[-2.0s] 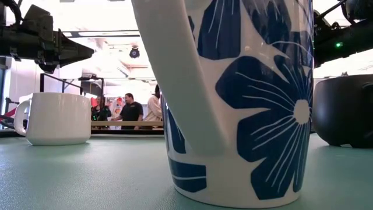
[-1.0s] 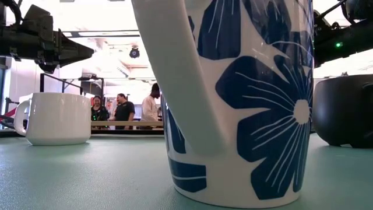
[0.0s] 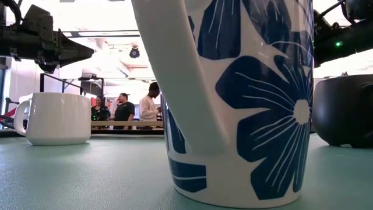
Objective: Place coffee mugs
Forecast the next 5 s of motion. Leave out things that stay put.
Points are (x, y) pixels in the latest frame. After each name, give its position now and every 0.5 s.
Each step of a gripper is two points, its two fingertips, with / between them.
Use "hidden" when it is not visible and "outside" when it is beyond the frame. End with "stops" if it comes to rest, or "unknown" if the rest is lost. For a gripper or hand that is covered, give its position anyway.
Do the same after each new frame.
robot's right gripper: (273, 66)/(274, 66) (271, 62)/(273, 63) (263, 38)/(264, 40) (250, 44)/(252, 46) (232, 49)/(233, 52) (225, 53)/(226, 56) (214, 64)/(219, 70) (215, 92)/(221, 95) (216, 94)/(219, 96) (218, 86)/(223, 89) (226, 101)/(230, 103)

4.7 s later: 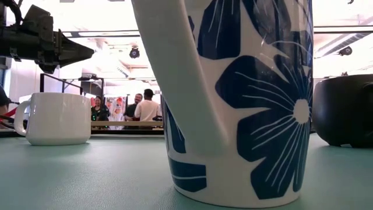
white mug with blue leaf pattern: hidden hidden hidden (174, 88) (164, 88) (153, 96) (151, 104) (151, 107) (150, 113) (149, 114) (147, 116)
robot's right gripper: (224, 92)/(229, 96) (224, 100)/(226, 101) (200, 87)/(201, 88) (182, 73)/(183, 74) (172, 68)/(172, 69) (162, 86)/(162, 87) (164, 96)/(164, 96) (164, 97)/(164, 98) (165, 103)/(166, 103) (162, 100)/(164, 101) (159, 86)/(163, 88)

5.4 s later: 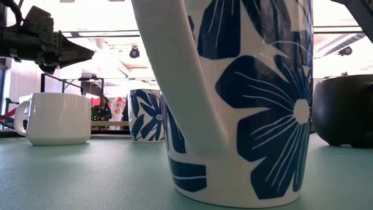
robot's right gripper: (202, 87)/(205, 87) (211, 101)/(213, 101) (198, 101)/(200, 101) (196, 111)/(198, 111) (203, 111)/(203, 111) (213, 107)/(213, 107) (189, 95)/(189, 95) (187, 93)/(187, 94) (189, 78)/(192, 82) (225, 55)/(228, 64) (242, 13)/(243, 33)

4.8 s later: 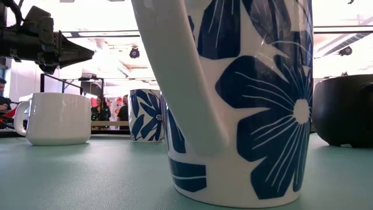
white mug with large blue flowers: (233, 90) (233, 90) (238, 86) (199, 72) (169, 70) (153, 80) (142, 84) (142, 93) (141, 101) (140, 109) (145, 111)
robot's right gripper: (237, 14)/(238, 33) (240, 35)/(243, 51) (237, 62)/(240, 70) (212, 70)/(213, 70) (177, 66)/(177, 66) (160, 72)/(160, 72) (153, 74)/(153, 74) (155, 78)/(155, 79) (161, 90)/(161, 90) (154, 82)/(158, 85) (174, 58)/(176, 62)

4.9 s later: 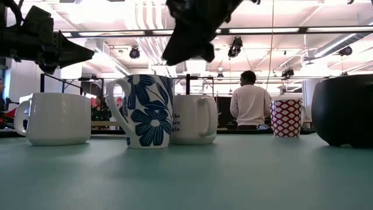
robot's left gripper: (92, 57)/(93, 54) (92, 57)/(93, 54) (92, 57)/(93, 54) (92, 57)/(93, 54) (92, 56)/(93, 54) (92, 57)/(93, 54) (92, 53)/(93, 50) (96, 45)/(95, 40) (106, 43)/(106, 39) (103, 72)/(104, 71) (84, 99)/(86, 97)
robot's right gripper: (167, 59)/(169, 63) (208, 81)/(209, 84) (243, 51)/(242, 56) (266, 43)/(262, 49) (272, 49)/(269, 55) (269, 57)/(267, 63) (272, 64)/(269, 69) (270, 61)/(267, 66) (270, 61)/(267, 66) (271, 61)/(268, 67) (273, 67)/(270, 73)

